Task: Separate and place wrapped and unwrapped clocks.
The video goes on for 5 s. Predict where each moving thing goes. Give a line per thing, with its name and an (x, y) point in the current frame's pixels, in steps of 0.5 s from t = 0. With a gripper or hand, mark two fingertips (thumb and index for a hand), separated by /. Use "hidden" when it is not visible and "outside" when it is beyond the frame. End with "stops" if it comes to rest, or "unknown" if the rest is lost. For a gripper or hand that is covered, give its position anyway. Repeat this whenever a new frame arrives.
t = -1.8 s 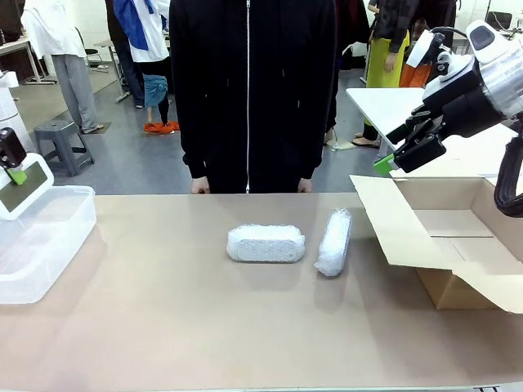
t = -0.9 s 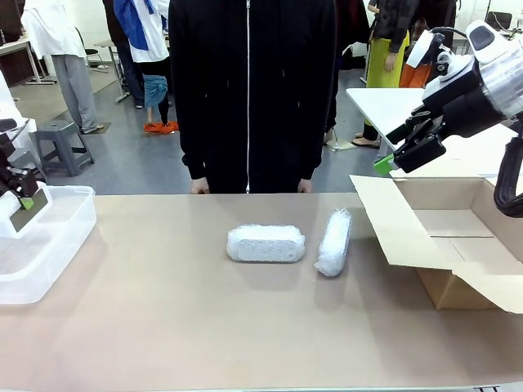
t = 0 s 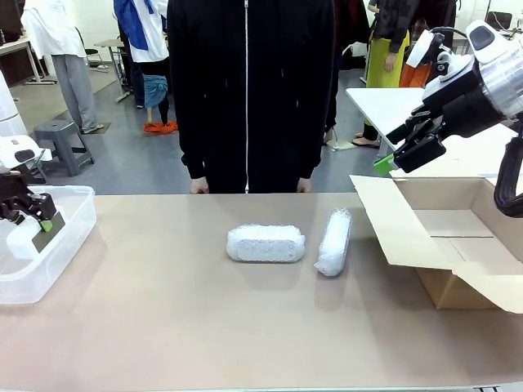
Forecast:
white digital clock: (36, 234) (41, 240) stops
robot's left gripper: (52, 229)/(33, 229) (58, 229)/(28, 229) (57, 231)/(20, 231) (40, 216)/outside (14, 194)/outside outside outside outside outside outside (78, 149)/(56, 147)

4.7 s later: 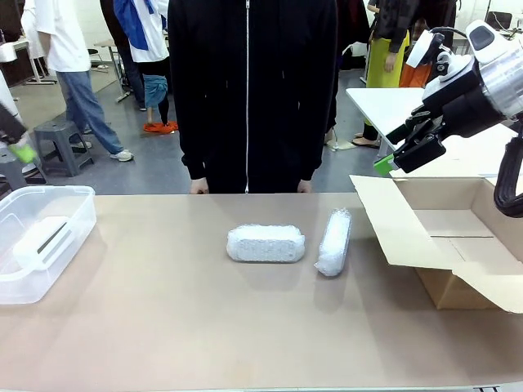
hand on the left: (206, 198)/(200, 207) (206, 198)/(200, 207) (205, 198)/(199, 207) (205, 198)/(199, 207) (205, 198)/(199, 207) (203, 198)/(197, 207) (188, 200)/(181, 209) (197, 201)/(191, 209) (194, 200)/(188, 209) (197, 200)/(190, 209) (199, 200)/(193, 209)
hand on the right: (299, 198)/(303, 207) (299, 198)/(303, 207) (299, 198)/(303, 207) (299, 198)/(303, 207) (290, 191)/(298, 203) (247, 157)/(271, 187) (232, 164)/(258, 189) (235, 163)/(261, 187) (235, 163)/(260, 188) (239, 163)/(264, 189) (241, 162)/(265, 189)
robot's left gripper: (35, 158)/outside (93, 164)/(80, 156) (116, 186)/(107, 166) (109, 175)/(101, 156) stops
robot's right gripper: (391, 142)/(379, 169) (391, 142)/(379, 169) (391, 142)/(379, 169) (391, 142)/(379, 169) (391, 142)/(379, 169) (391, 142)/(379, 169) (391, 142)/(379, 169) (391, 142)/(379, 169) (391, 142)/(379, 169) (388, 143)/(377, 169) (303, 150)/(290, 173)

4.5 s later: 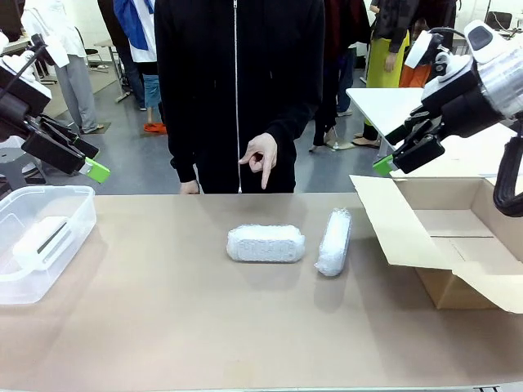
hand on the right: (239, 163)/(264, 189) (241, 162)/(265, 189) (242, 161)/(265, 189) (243, 162)/(266, 189) (247, 163)/(266, 189) (259, 169)/(272, 192) (275, 181)/(284, 198) (292, 194)/(297, 205) (297, 197)/(301, 206) stops
robot's right gripper: (388, 143)/(377, 169) (303, 150)/(290, 173) (281, 195)/(278, 219) (282, 195)/(279, 219) (277, 207)/(273, 229) (276, 215)/(273, 237) (275, 221)/(273, 243) (272, 230)/(268, 251) (271, 238)/(268, 254) stops

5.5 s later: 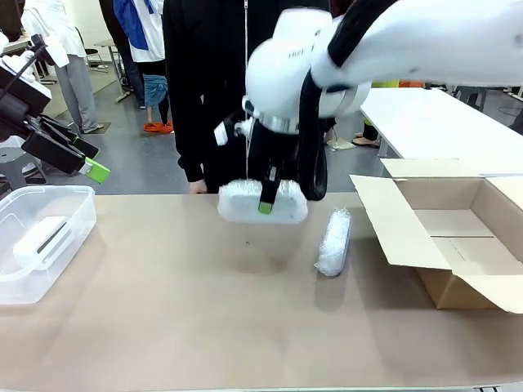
bubble-wrapped clock: (262, 202) (258, 160) (256, 162) (257, 161) (257, 161) (279, 152) (393, 109) (452, 141) (458, 194) (449, 218) (443, 241)
robot's right gripper: (268, 196)/(265, 209) (268, 160)/(263, 174) (264, 160)/(259, 174) (265, 159)/(260, 173) (265, 159)/(260, 173) (271, 147)/(264, 160) (406, 83)/(387, 86) (464, 145)/(442, 146) (465, 198)/(445, 198) (453, 224)/(434, 223) (464, 232)/(433, 230)

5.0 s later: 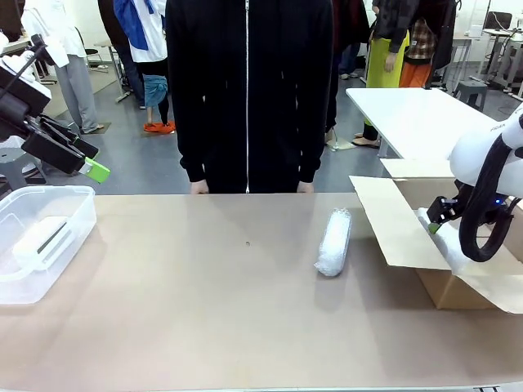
robot's right gripper: (464, 232)/(433, 230) (471, 218)/(434, 216) (499, 166)/(458, 165) (521, 138)/(472, 137) (521, 139)/(473, 137) (521, 139)/(473, 137) (521, 139)/(473, 137) (501, 131)/(459, 135) (389, 146)/(371, 168) (372, 138)/(364, 162) (367, 138)/(360, 158)

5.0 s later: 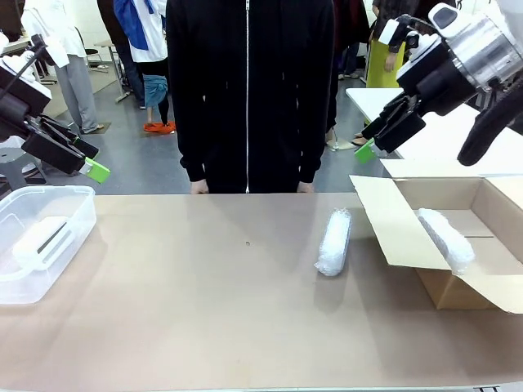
hand on the left: (206, 199)/(200, 208) (206, 199)/(200, 208) (205, 199)/(199, 208) (195, 199)/(188, 208) (193, 199)/(187, 208) (194, 199)/(188, 208) (197, 199)/(191, 208) (199, 199)/(194, 208) stops
hand on the right: (298, 199)/(303, 208) (289, 182)/(307, 197) (280, 165)/(311, 185) (270, 163)/(310, 184) (271, 162)/(312, 181) (272, 160)/(312, 181) (272, 160)/(311, 181) (273, 159)/(311, 182) (275, 159)/(312, 182) (277, 160)/(315, 182) (279, 160)/(316, 182)
robot's right gripper: (367, 138)/(360, 158) (362, 150)/(355, 170) (364, 148)/(357, 168) (364, 148)/(357, 168) (364, 148)/(357, 168) (364, 148)/(357, 168) (348, 156)/(332, 168) (348, 156)/(332, 168) (342, 161)/(321, 168) (345, 166)/(318, 172) (351, 207)/(305, 203)

